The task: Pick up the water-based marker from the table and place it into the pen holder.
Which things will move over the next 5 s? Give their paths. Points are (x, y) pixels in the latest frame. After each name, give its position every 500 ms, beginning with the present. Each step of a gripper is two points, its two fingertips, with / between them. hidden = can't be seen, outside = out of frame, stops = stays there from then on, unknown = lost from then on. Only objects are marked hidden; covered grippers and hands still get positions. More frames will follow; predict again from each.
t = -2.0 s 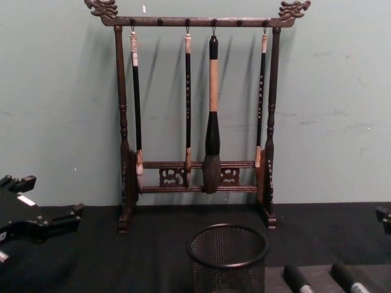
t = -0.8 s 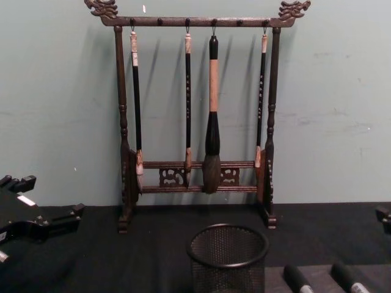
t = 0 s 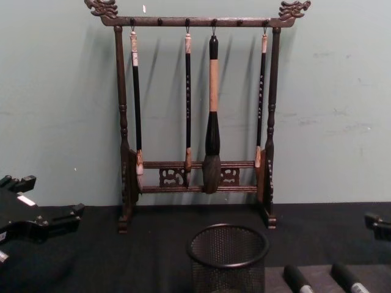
black-capped marker: (360, 291) (360, 291) (360, 291) (360, 291) (360, 291) (360, 291) (360, 291) (351, 291) (351, 248) (343, 205) (305, 163)
right gripper: (367, 220)/(390, 202) (356, 243)/(390, 224) (345, 275)/(389, 253) (347, 292)/(385, 275) (348, 292)/(387, 286) (348, 292)/(385, 291) (357, 292)/(378, 292) outside outside (348, 218)/(359, 209) (308, 174)/(320, 165)

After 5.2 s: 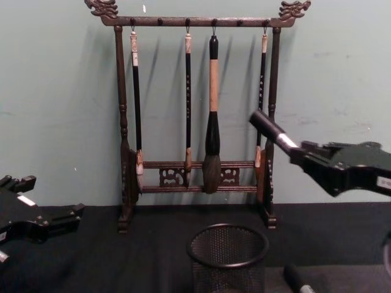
black-capped marker: (290, 146) (243, 149) (219, 164) (206, 183) (202, 204) (208, 222) (214, 240) (209, 250) (206, 253) stops
right gripper: (293, 156)/(304, 147) (247, 157)/(257, 148) (222, 172)/(233, 162) (208, 191)/(219, 181) (201, 208)/(214, 196) (197, 215)/(215, 200) (193, 221)/(215, 204) (190, 226)/(219, 202) (197, 214)/(229, 189) (223, 191)/(256, 168) (270, 201)/(305, 180)

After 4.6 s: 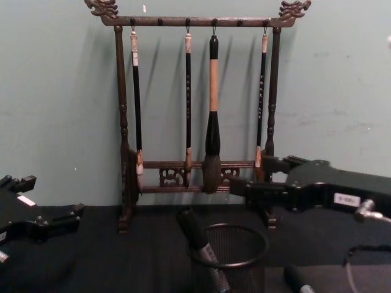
black-capped marker: (307, 291) (307, 291) (307, 291) (307, 291) (307, 291) (307, 291) (307, 291) (307, 291) (306, 291) (301, 291) (297, 290)
right gripper: (233, 186)/(266, 164) (279, 204)/(315, 184) (298, 256)/(335, 233) (295, 270)/(333, 254) (293, 284)/(331, 274) (290, 292)/(327, 283) (285, 292)/(321, 282) (286, 292)/(319, 287) (289, 292)/(316, 289) (299, 292)/(311, 292) (297, 292)/(308, 289)

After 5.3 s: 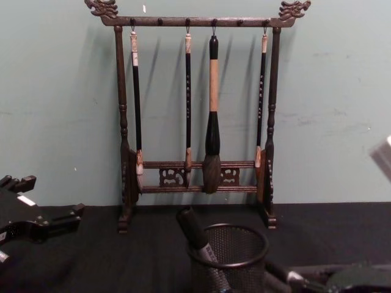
black-capped marker: (297, 281) (296, 226) (282, 183) (243, 170) (209, 177) (199, 189) (205, 214) (215, 246) (212, 253) stops
right gripper: (294, 289)/(306, 278) (293, 233)/(304, 223) (278, 190)/(289, 179) (238, 176)/(249, 166) (204, 184)/(214, 173) (194, 195)/(205, 184) (190, 202)/(205, 188) (184, 203)/(209, 184) (185, 199)/(219, 177) (232, 173)/(265, 153) (257, 201)/(292, 182)

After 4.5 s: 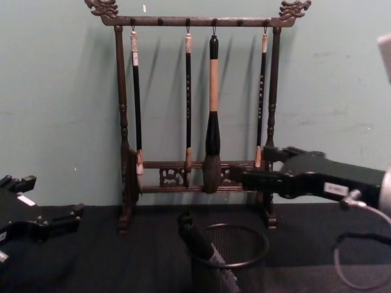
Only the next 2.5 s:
right gripper: (232, 173)/(265, 153) (257, 201)/(292, 182) (283, 228)/(319, 210) (304, 250)/(341, 233) stops

